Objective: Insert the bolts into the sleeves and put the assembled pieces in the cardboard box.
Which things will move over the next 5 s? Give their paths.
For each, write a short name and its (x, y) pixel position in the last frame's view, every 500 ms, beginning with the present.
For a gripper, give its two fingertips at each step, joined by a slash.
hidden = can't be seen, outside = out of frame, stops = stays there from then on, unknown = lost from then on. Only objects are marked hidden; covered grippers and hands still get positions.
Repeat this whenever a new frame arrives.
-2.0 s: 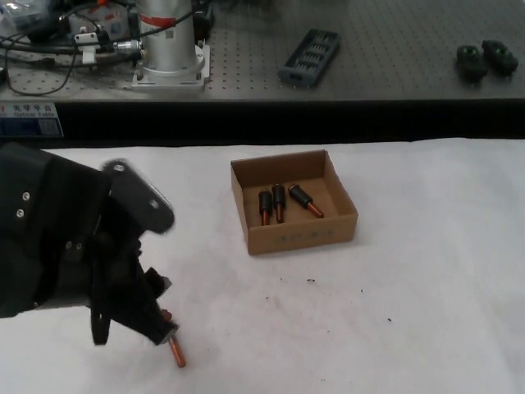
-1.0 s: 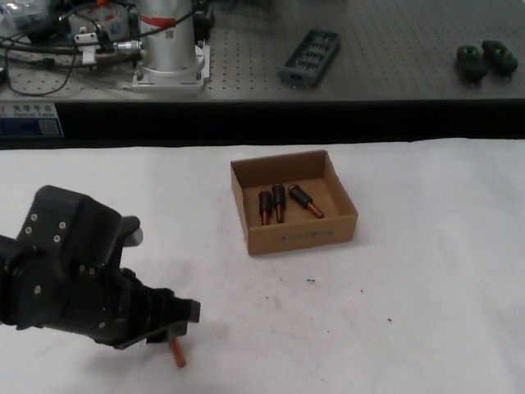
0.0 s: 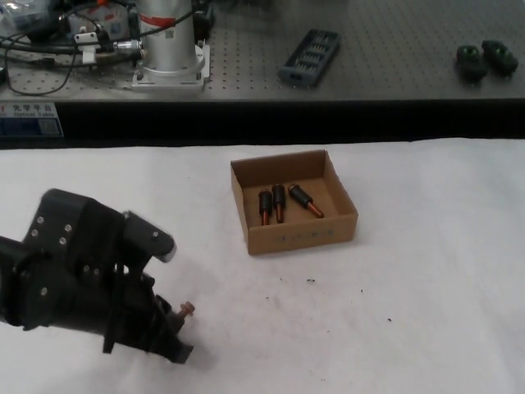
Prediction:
copper bolt: (173, 326) (180, 234) (153, 156) (176, 165) (199, 173) (232, 199) (212, 186) (182, 164) (176, 159) stops
black sleeve: hidden (511, 324) (456, 323) (377, 298) (299, 273) (255, 286) (246, 282) (277, 288) (323, 311) (351, 332) (356, 337)
left gripper: (180, 322)/(171, 316) (189, 233)/(180, 220) (162, 164)/(148, 141) (184, 173)/(170, 151) (206, 181)/(193, 161) (239, 208)/(227, 185) (217, 191)/(204, 173) (190, 169)/(174, 152) (185, 164)/(168, 148) stops
right gripper: outside (490, 295)/(504, 273) (441, 303)/(457, 275) (362, 284)/(375, 260) (283, 265)/(294, 245) (238, 280)/(248, 258) (230, 273)/(240, 251) (259, 273)/(270, 260) (311, 304)/(324, 295) (341, 330)/(357, 323) (346, 336)/(374, 325)

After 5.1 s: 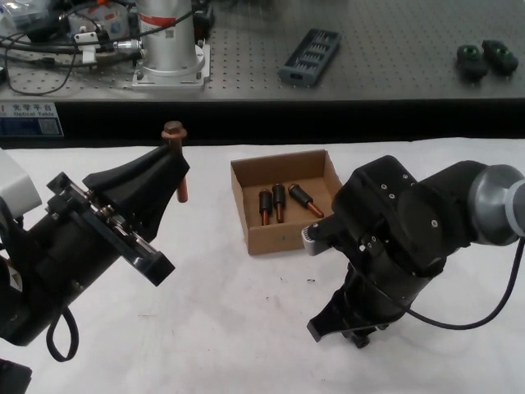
copper bolt: (178, 161) (178, 161) (178, 161) (185, 164) (215, 186) (224, 200) (226, 197) (232, 202) stops
black sleeve: (356, 337) (352, 334) (332, 320) (266, 267) (273, 260) (256, 260) (247, 256) (239, 253) (234, 254) stops
left gripper: (186, 166)/(170, 149) (186, 166)/(170, 149) (186, 165)/(169, 149) (191, 168)/(176, 151) (220, 193)/(210, 171) (228, 205)/(220, 184) (231, 203)/(221, 182) (237, 208)/(227, 186) stops
right gripper: (345, 336)/(377, 324) (344, 335)/(367, 326) (325, 322)/(338, 313) (252, 272)/(258, 255) (263, 272)/(274, 247) (246, 272)/(256, 247) (235, 267)/(246, 243) (228, 265)/(238, 240) (222, 266)/(232, 241) stops

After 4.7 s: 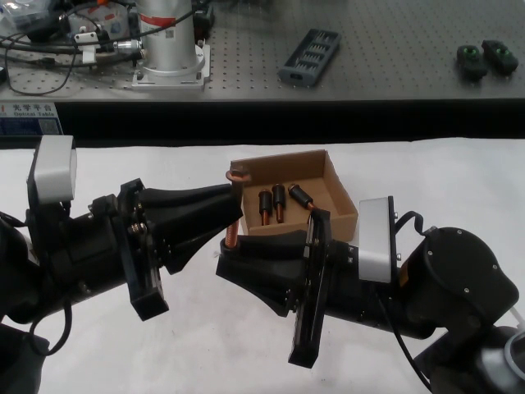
copper bolt: (235, 206) (234, 206) (228, 219) (229, 229) (230, 239) (259, 224) (295, 203) (324, 180) (323, 150) (322, 175) (332, 199)
black sleeve: (231, 255) (231, 255) (229, 259) (230, 259) (230, 259) (259, 233) (294, 201) (322, 169) (321, 142) (319, 167) (330, 195)
copper bolt with black sleeve: (265, 207) (265, 207) (265, 207) (265, 207) (265, 207) (265, 207) (265, 207) (265, 207) (265, 207) (265, 207) (281, 205)
copper bolt with black sleeve: (279, 202) (279, 202) (279, 202) (279, 202) (279, 202) (279, 202) (279, 202) (279, 202) (279, 202) (279, 202) (294, 199)
left gripper: (240, 212)/(230, 189) (239, 211)/(229, 188) (232, 227)/(221, 205) (233, 237)/(224, 215) (234, 248)/(226, 224) (223, 235)/(215, 213) (210, 217)/(201, 198) (199, 202)/(189, 185) stops
right gripper: (219, 268)/(229, 242) (219, 268)/(229, 242) (217, 273)/(226, 247) (219, 274)/(227, 247) (220, 274)/(228, 247) (248, 245)/(255, 222) (283, 209)/(289, 191) (312, 174)/(318, 161) (313, 143)/(327, 138) (312, 168)/(326, 163) (302, 176)/(343, 175)

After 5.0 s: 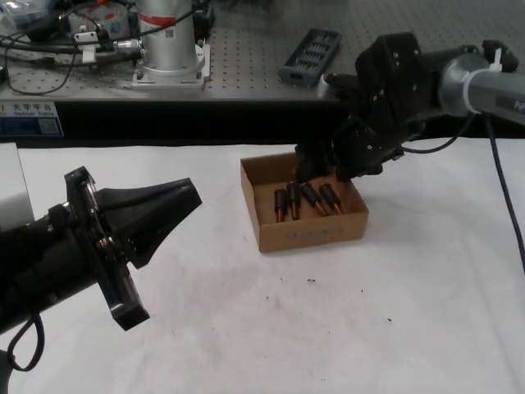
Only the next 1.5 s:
left gripper: (199, 199)/(189, 182) (121, 211)/(113, 197) (56, 222)/(44, 211) (48, 232)/(13, 220)
right gripper: (302, 176)/(343, 175) (390, 139)/(415, 129) (470, 128)/(483, 115) (508, 207)/(523, 203)

